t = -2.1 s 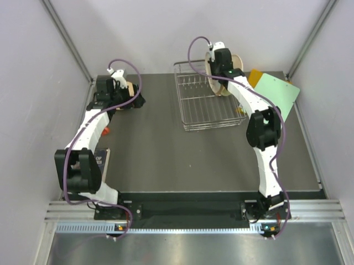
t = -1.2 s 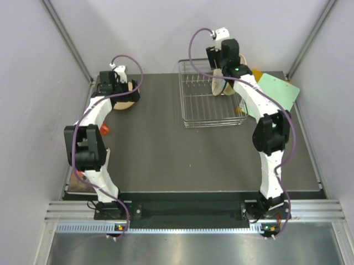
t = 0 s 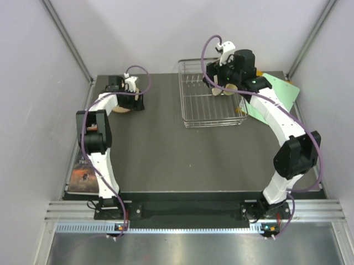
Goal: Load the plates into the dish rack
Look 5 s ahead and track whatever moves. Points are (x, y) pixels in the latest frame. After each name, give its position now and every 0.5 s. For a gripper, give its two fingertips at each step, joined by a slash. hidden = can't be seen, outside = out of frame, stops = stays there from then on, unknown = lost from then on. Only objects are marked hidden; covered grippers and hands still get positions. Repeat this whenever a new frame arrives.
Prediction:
cream plate with bird pattern: (122, 99) (136, 118) (141, 130) (143, 133) (142, 133) (144, 134) (151, 143) stops
robot's left gripper: (132, 107)/(144, 110) (143, 126)/(154, 131) (148, 146)/(158, 152) (135, 114)/(149, 119) (129, 111)/(143, 111) (132, 118)/(145, 118) (139, 133)/(153, 133) (151, 141)/(164, 143) (133, 140)/(149, 140) (131, 138)/(147, 137) (127, 134)/(143, 133)
robot's right gripper: (203, 80)/(217, 74) (196, 98)/(205, 94) (190, 126)/(195, 124) (171, 135)/(178, 136) (160, 135)/(169, 136) (180, 139)/(189, 140) (199, 151)/(208, 153) (207, 152)/(216, 156) (213, 147)/(222, 152) stops

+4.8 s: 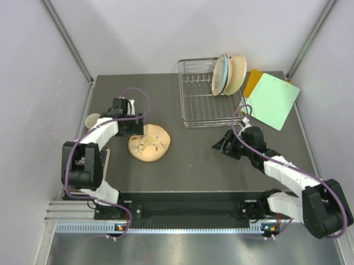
cream plate with bird pattern: (149, 143) (149, 143) (173, 149) (187, 153) (187, 153) (189, 154) (192, 155) (193, 154) (192, 109) (206, 67) (211, 53)
robot's left gripper: (127, 135)/(143, 134) (131, 139)/(146, 138) (156, 146)/(168, 147) (171, 155)/(183, 156) (173, 158)/(184, 158) (172, 156)/(184, 157) (172, 161)/(184, 164) (157, 148)/(169, 150) (144, 119)/(157, 119) (140, 110)/(154, 110) (137, 114)/(151, 113)
robot's right gripper: (214, 146)/(223, 151) (212, 146)/(222, 151) (220, 142)/(229, 148) (206, 152)/(214, 159) (198, 151)/(205, 158) (194, 153)/(198, 158) (195, 159)/(198, 161) (200, 152)/(202, 153) (193, 123)/(194, 124) (215, 55)/(217, 56) (217, 54)/(220, 54)

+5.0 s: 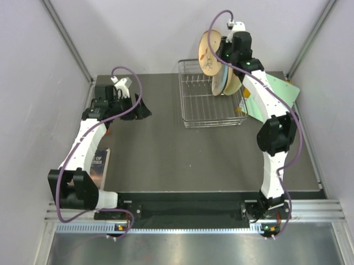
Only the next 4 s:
cream plate with bird pattern: (211, 53) (209, 55) (208, 59) (208, 65) (211, 74) (213, 78) stops
robot's left gripper: (137, 114)/(151, 113) (137, 113)/(150, 112) (137, 115)/(150, 113) (136, 115)/(149, 113) (136, 115)/(149, 113) (137, 118)/(150, 116) (136, 117)/(150, 116) (125, 106)/(142, 105) unknown
robot's right gripper: (217, 53)/(220, 53) (211, 55)/(214, 53) (215, 53)/(218, 52) (213, 64)/(216, 63) (214, 74)/(217, 73) (214, 78)/(217, 78) (209, 68)/(224, 65) (235, 45)/(261, 44) unknown

